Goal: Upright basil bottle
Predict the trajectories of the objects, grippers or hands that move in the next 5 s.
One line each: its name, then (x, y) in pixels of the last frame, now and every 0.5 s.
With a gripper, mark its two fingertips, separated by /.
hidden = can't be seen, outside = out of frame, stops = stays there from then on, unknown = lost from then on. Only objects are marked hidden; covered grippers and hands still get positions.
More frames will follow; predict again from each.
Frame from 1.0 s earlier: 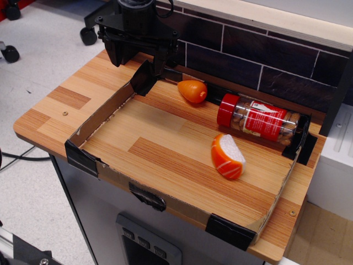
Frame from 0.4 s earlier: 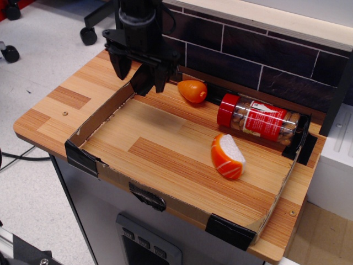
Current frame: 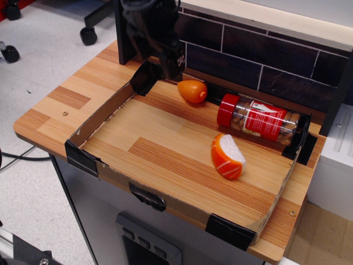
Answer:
clear spice bottle with red cap and label: (258, 119) (258, 119) (258, 119) (258, 119) (258, 120) (258, 124) (258, 121) (259, 116) (247, 105) (240, 97) (248, 100)
black robot gripper: (144, 59)/(170, 79) (178, 69)/(186, 89) (213, 79)/(201, 99) (240, 89)/(214, 109) (235, 95)/(211, 117) (235, 105)/(216, 128) (238, 99)/(220, 122) (240, 89)/(222, 111) (237, 72)/(218, 95) (240, 62)/(220, 85) (253, 62)/(231, 85)

